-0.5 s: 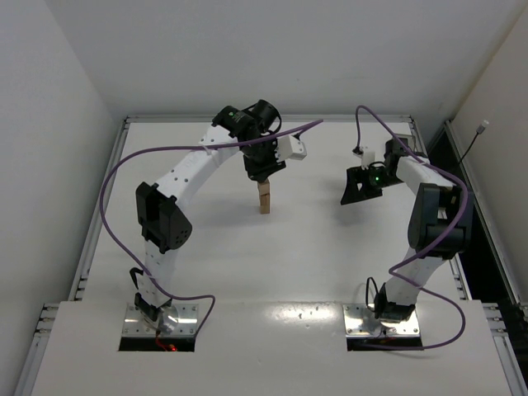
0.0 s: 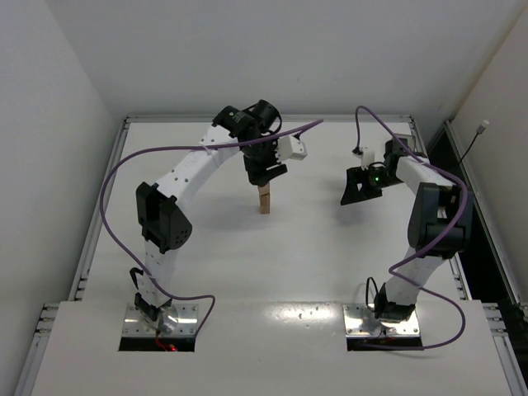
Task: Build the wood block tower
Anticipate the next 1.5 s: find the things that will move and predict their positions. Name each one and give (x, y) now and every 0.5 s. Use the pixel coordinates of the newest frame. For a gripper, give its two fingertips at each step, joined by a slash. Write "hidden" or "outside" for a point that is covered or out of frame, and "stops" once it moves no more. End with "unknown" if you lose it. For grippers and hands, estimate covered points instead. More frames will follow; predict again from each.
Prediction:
robot's left gripper: (263, 172)/(265, 186) (266, 156)/(273, 181) (232, 125)/(249, 143) (183, 176)/(206, 179)

